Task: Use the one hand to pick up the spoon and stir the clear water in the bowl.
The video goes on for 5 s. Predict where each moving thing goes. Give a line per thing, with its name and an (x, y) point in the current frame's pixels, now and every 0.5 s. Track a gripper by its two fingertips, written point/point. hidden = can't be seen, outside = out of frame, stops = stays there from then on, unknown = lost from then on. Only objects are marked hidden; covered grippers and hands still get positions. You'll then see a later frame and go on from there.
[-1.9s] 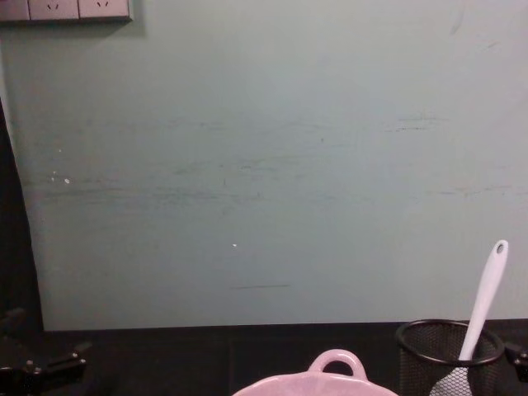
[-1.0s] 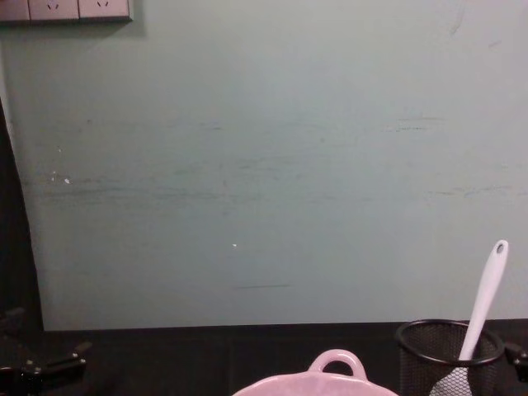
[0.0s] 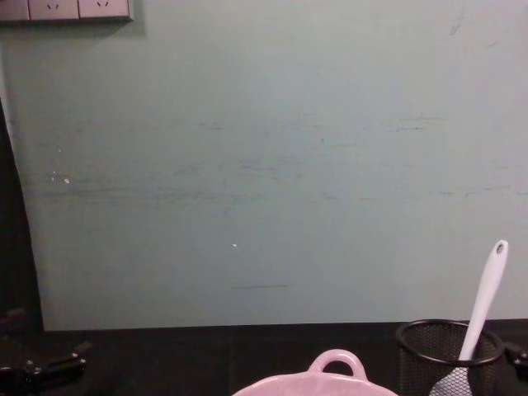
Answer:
white silicone spatula: (472, 340) (472, 340) (472, 340) (472, 340) (472, 340) (472, 337) (470, 321) (465, 277) (458, 211) (458, 197) (451, 200)
robot's right gripper: (513, 351)/outside (520, 359)/outside outside (496, 267)/outside (466, 255)/(498, 290) (465, 253)/(485, 276) (479, 257)/(486, 262) (470, 197)/(476, 198) (453, 110)/(459, 109) stops

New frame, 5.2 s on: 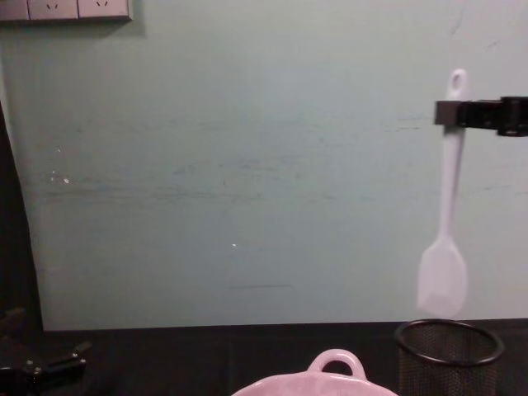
white silicone spatula: (447, 201) (395, 243) (342, 284) (290, 326) (294, 329) (298, 332) (300, 336) (290, 340) (281, 345) (301, 336) (351, 329)
robot's right gripper: (436, 113)/(442, 112) (314, 152)/(321, 150) (272, 208)/(279, 204) (273, 243)/(280, 238) (269, 251)/(276, 246) (243, 265)/(250, 260) (299, 255)/(306, 251) (312, 270)/(319, 265) (254, 271)/(262, 266) (294, 255)/(301, 252) (340, 250)/(347, 247)

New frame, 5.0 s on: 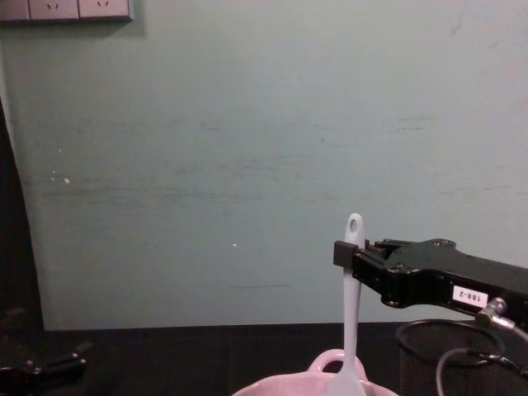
white silicone spatula: (351, 329) (294, 365) (275, 349) (292, 341) (320, 342) (293, 351) (289, 348) (325, 332) (316, 341) (276, 352) (299, 340)
robot's right gripper: (340, 250)/(347, 247) (275, 282)/(283, 276) (250, 266)/(258, 262) (300, 245)/(308, 241) (334, 250)/(341, 246) (269, 278)/(276, 272) (250, 265)/(258, 261) (315, 245)/(322, 242) (316, 260)/(323, 255) (246, 274)/(254, 269) (279, 261)/(286, 257)

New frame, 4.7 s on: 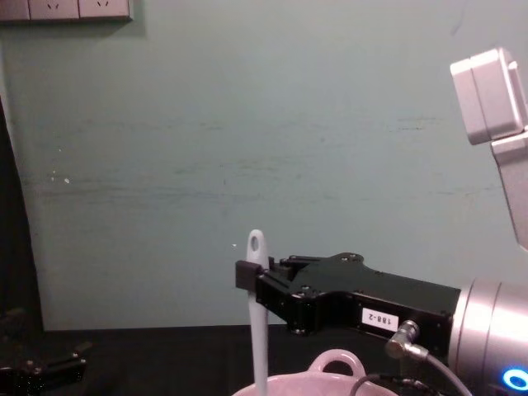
white silicone spatula: (260, 352) (325, 332) (320, 342) (300, 347) (285, 340) (324, 322) (338, 337) (286, 351) (268, 346) (318, 331) (342, 338)
robot's right gripper: (243, 271)/(251, 266) (311, 253)/(318, 250) (334, 258)/(340, 254) (278, 269)/(285, 264) (264, 257)/(272, 253) (318, 245)/(325, 242) (335, 253)/(342, 250) (272, 275)/(279, 270) (243, 264)/(251, 260) (311, 251)/(318, 248) (338, 254)/(345, 251)

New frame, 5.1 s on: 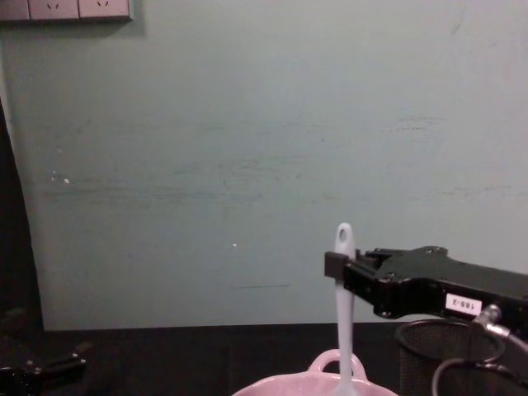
white silicone spatula: (345, 341) (269, 368) (262, 354) (326, 338) (323, 345) (282, 348) (308, 260) (398, 201) (435, 237) (441, 265) (452, 294)
robot's right gripper: (330, 262)/(337, 259) (251, 286)/(259, 280) (241, 274)/(249, 270) (325, 257)/(332, 253) (308, 270)/(315, 266) (259, 272)/(267, 267) (288, 173)/(296, 169) (383, 104)/(390, 99) (408, 163)/(414, 157) (430, 184)/(435, 182) (453, 211)/(459, 211)

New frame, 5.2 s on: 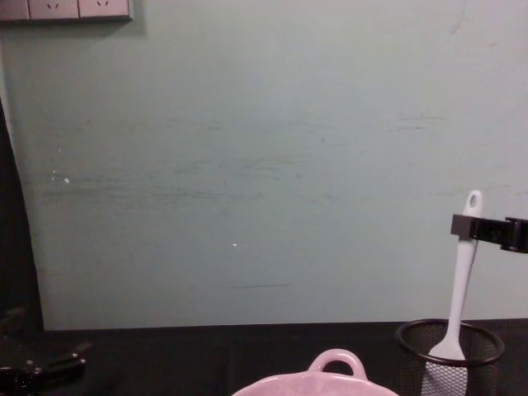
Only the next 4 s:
white silicone spatula: (457, 305) (454, 323) (466, 331) (475, 337) stops
robot's right gripper: (457, 223)/(463, 223) (457, 244)/(463, 245) (462, 253)/(473, 257) (472, 273)/(503, 283) (510, 275)/outside outside outside outside outside

